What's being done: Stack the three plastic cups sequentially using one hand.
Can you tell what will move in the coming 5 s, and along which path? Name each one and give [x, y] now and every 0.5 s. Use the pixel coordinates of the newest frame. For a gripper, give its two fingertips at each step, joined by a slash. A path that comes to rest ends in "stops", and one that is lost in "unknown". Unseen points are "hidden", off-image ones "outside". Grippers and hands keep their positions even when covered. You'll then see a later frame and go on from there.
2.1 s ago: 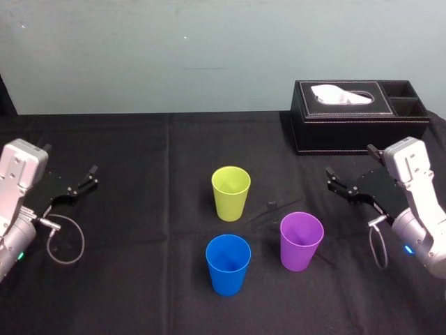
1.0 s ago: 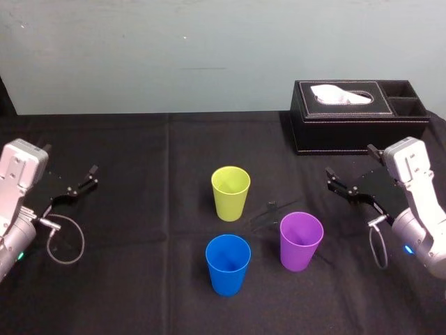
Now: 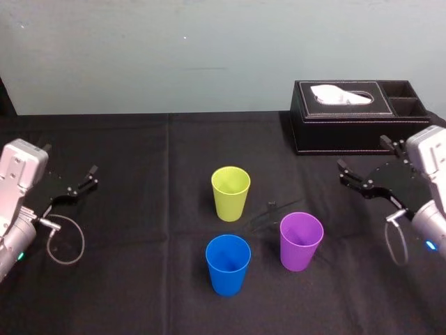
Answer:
robot's right gripper: [339, 159]/[378, 137] [352, 169]/[389, 143] [352, 203]/[381, 171] [347, 236]/[371, 200] [330, 266]/[351, 229] [319, 271]/[340, 235] [309, 266]/[331, 232] [301, 261]/[323, 228] [291, 253]/[313, 222] [283, 249]/[306, 218] [286, 245]/[304, 221]

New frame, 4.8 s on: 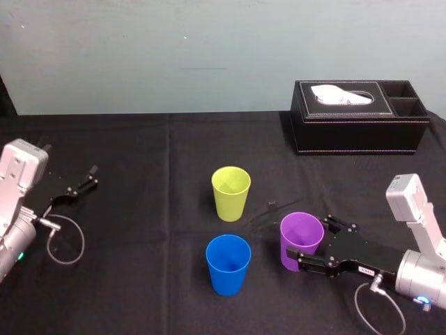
purple plastic cup: [300, 242] [303, 237] [305, 232] [308, 220] [300, 182] [273, 156] [256, 154] [244, 156] [239, 160] [235, 162] [234, 164]
robot's right gripper: [285, 247]/[305, 219] [286, 244]/[303, 221] [287, 244]/[303, 221] [295, 222]/[314, 200] [289, 181]/[308, 157] [257, 158]/[277, 133] [237, 156]/[256, 132] [228, 157]/[248, 135] [224, 161]/[243, 139] [220, 163]/[239, 142] [220, 165]/[238, 143]

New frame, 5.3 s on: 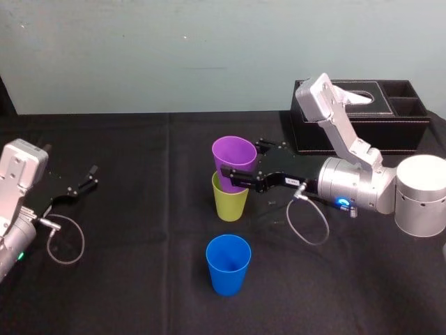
purple plastic cup: [233, 165] [233, 165] [231, 189] stops
robot's right gripper: [219, 165]/[238, 145] [219, 165]/[238, 145] [217, 169]/[242, 142] [222, 170]/[247, 141] [254, 191]/[275, 157] [276, 247]/[289, 208] [261, 283]/[271, 242] [250, 291]/[259, 249] [245, 295]/[255, 253] [239, 295]/[249, 253] [232, 292]/[242, 250]

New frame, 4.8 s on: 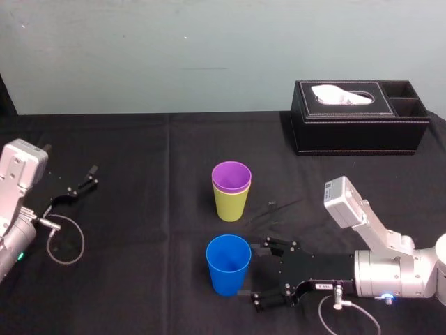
blue plastic cup: [228, 265] [224, 265] [223, 264] [222, 263] [222, 262] [222, 261] [221, 263] [221, 263] [226, 247] [235, 199] [240, 158]
robot's right gripper: [235, 293]/[245, 251] [227, 291]/[237, 249] [222, 287]/[233, 245] [219, 286]/[230, 244] [215, 285]/[226, 243] [213, 281]/[225, 240] [213, 276]/[223, 244] [214, 275]/[223, 245] [217, 263]/[227, 233] [226, 206]/[239, 178] [231, 157]/[247, 133]

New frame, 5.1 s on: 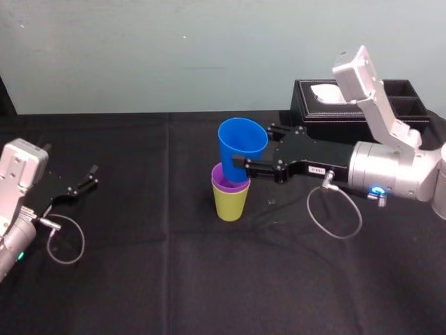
blue plastic cup: [240, 149] [240, 150] [238, 152] [238, 153] [236, 153] [234, 156] [233, 163] [233, 167] [232, 176] [231, 184] [231, 184]
robot's right gripper: [231, 155]/[247, 132] [230, 154]/[246, 133] [228, 156]/[245, 136] [228, 158]/[244, 137] [226, 156]/[243, 136] [223, 161]/[240, 140] [223, 168]/[239, 148] [224, 171]/[240, 151] [222, 174]/[243, 148] [222, 174]/[244, 147] [256, 159]/[282, 134]

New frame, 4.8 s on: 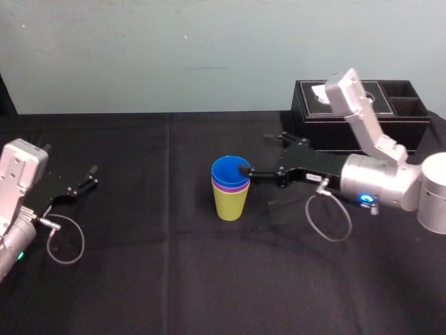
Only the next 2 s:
robot's right gripper: [237, 165]/[261, 138] [280, 160]/[308, 137] [298, 175]/[327, 154] [298, 175]/[327, 154] unknown

